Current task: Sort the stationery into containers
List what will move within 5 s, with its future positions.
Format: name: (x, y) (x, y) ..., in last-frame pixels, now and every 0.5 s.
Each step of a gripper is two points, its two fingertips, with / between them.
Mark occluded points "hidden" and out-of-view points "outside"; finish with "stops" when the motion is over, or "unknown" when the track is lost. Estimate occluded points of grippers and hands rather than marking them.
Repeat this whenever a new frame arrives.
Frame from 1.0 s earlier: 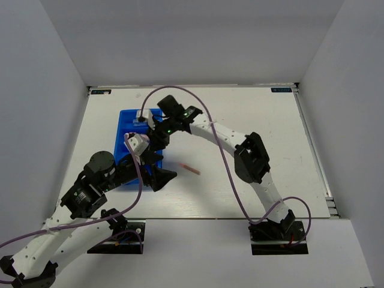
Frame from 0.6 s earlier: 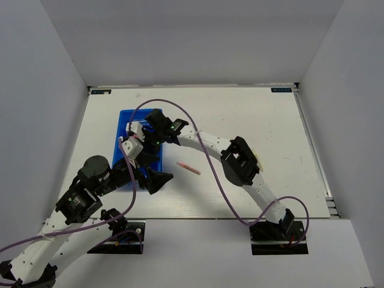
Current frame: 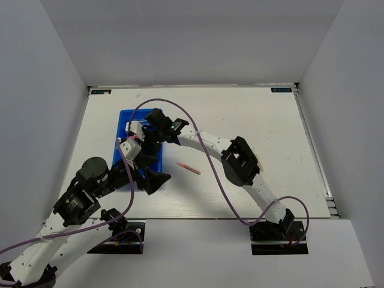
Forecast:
pink pen: (189, 169) (189, 169) (189, 169) (189, 169) hidden hidden (189, 167) (188, 165) (182, 156) (142, 158) (139, 170)
robot's left gripper: (159, 160)/(171, 174) (162, 165)/(165, 168) (175, 163)/(180, 177) (194, 162)/(194, 163) (190, 164)/(190, 173) (191, 164)/(190, 174) (193, 163)/(192, 172) (194, 167)/(194, 169) (189, 154)/(190, 156) (155, 150)/(156, 152) (144, 157)/(145, 159)
robot's right gripper: (144, 154)/(145, 146) (160, 118)/(164, 113) (234, 152)/(234, 152) (232, 165)/(239, 154) (234, 164)/(241, 153) (234, 165)/(241, 154) (234, 165)/(241, 154) (235, 165)/(241, 154) (239, 163)/(247, 153) stops

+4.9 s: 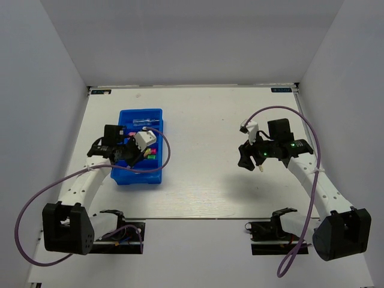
pink pen: (137, 169) (142, 172) hidden hidden hidden (145, 173) hidden (145, 173) stops
pale yellow pen: (257, 160) (257, 160) (257, 160) (257, 160) (257, 160) (249, 158) (187, 140) (149, 142) hidden (131, 175) hidden
robot's left gripper: (143, 157)/(144, 158) (144, 156)/(149, 164) (150, 149)/(151, 150) (158, 166)/(167, 177) (156, 165)/(166, 177) (152, 162)/(166, 177) (143, 147)/(161, 156) (144, 142)/(162, 153) (145, 143)/(163, 154) (146, 144)/(163, 156) (149, 141)/(166, 152)
robot's right gripper: (238, 164)/(247, 154) (239, 164)/(247, 155) (250, 160)/(256, 156) (256, 161)/(263, 159) (257, 161)/(260, 159) (249, 162)/(249, 162) (177, 141)/(177, 141) (141, 145)/(141, 145) (141, 162)/(141, 161) (140, 158)/(141, 153) (189, 126)/(202, 113)

